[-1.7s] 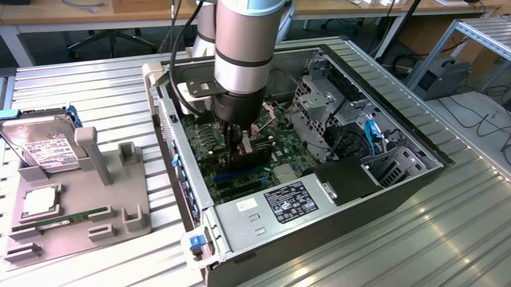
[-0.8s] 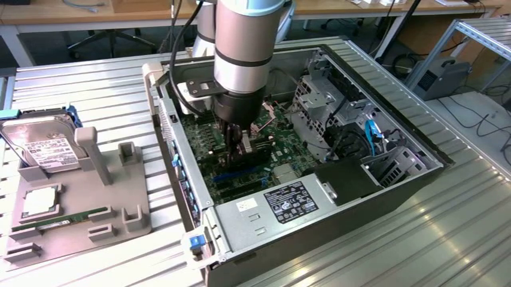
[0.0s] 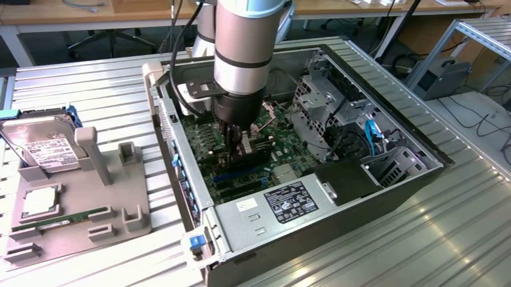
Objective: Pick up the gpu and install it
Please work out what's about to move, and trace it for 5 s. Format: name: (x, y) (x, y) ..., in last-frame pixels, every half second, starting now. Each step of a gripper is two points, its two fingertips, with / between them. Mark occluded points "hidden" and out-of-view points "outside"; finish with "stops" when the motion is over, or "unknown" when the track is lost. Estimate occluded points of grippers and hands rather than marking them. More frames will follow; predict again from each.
gripper: (229, 157)/(232, 164) (229, 158)/(232, 165) (229, 158)/(232, 165) (229, 159)/(232, 166) (229, 159)/(232, 166) (228, 157)/(233, 167) (228, 156)/(233, 168) (228, 150)/(233, 162) (228, 143)/(233, 155) (229, 144)/(232, 150) (234, 145)/(234, 146)

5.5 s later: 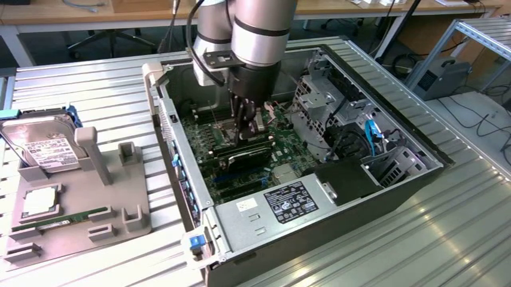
gripper: (240, 144)/(241, 144) (242, 143)/(242, 143) (242, 143)/(242, 144) (239, 147)/(239, 147) (234, 150)/(234, 151) (225, 154)/(226, 154) (223, 157)/(223, 157) stops

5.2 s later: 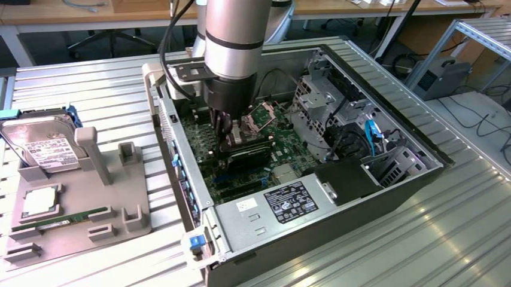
gripper: (221, 155)/(222, 155) (221, 155)/(221, 155) (221, 157)/(221, 157) (221, 157)/(221, 158) (222, 155)/(223, 155) (227, 153)/(227, 153) (231, 152)/(231, 152) (235, 151)/(235, 151) (239, 150)/(240, 150) (244, 148)/(244, 149) (250, 147)/(250, 147)

